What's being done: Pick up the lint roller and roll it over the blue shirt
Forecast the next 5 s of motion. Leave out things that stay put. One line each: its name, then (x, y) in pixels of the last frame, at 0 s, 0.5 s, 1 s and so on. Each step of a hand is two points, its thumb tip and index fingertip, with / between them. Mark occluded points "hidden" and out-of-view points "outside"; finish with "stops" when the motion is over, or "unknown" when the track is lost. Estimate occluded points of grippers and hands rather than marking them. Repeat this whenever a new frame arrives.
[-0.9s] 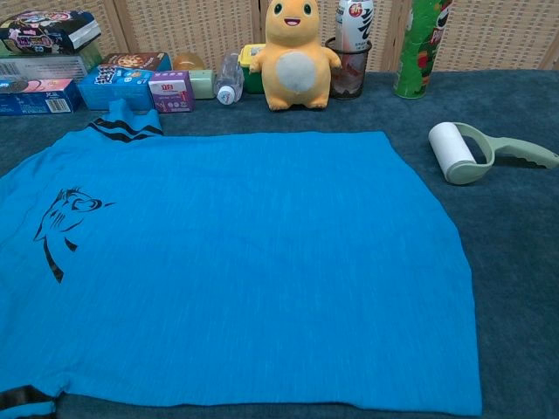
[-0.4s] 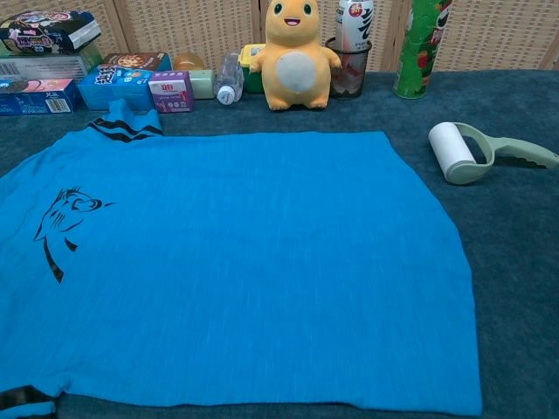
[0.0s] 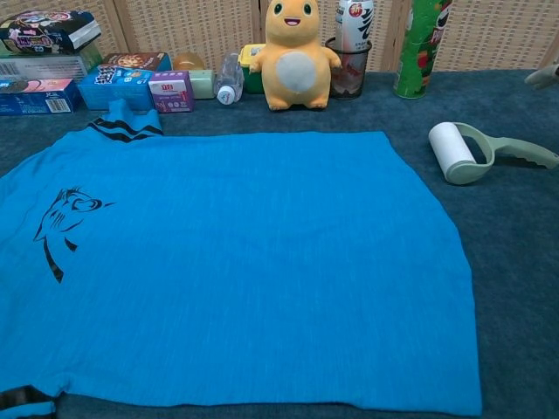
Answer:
lint roller with pale green handle: (483, 153) (483, 153) (487, 141) (467, 131) (393, 126) (332, 152) (295, 184) (306, 194) (356, 184) (390, 178) (360, 196)
right robot hand: (557, 125)/(526, 81) (512, 168)/(486, 117) (509, 151)/(488, 150) (492, 135)/(486, 144) (423, 121)/(416, 120) (364, 141)/(356, 147) (327, 168)/(318, 178) (339, 181)/(331, 185) (388, 171)/(378, 170) (418, 158)/(407, 153) (389, 170)/(374, 160)

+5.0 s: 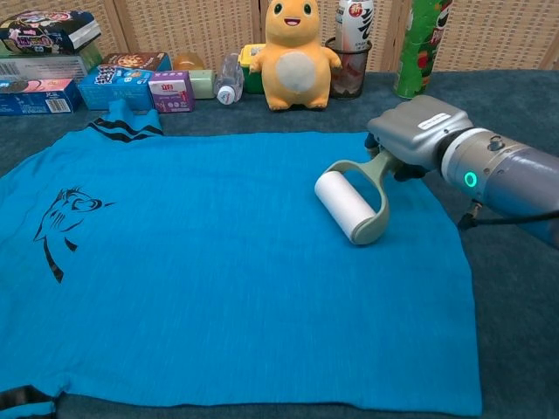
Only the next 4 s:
lint roller with pale green handle: (365, 195) (293, 209) (255, 232) (282, 238) (338, 208) (385, 183) (430, 149) (470, 135) (488, 146)
right robot hand: (393, 169)/(378, 159) (328, 185)/(309, 173) (293, 209)/(273, 191) (319, 215)/(298, 198) (371, 186)/(351, 171) (416, 164)/(397, 148) (464, 131)/(446, 114) (505, 120)/(488, 100) (526, 132)/(507, 110)

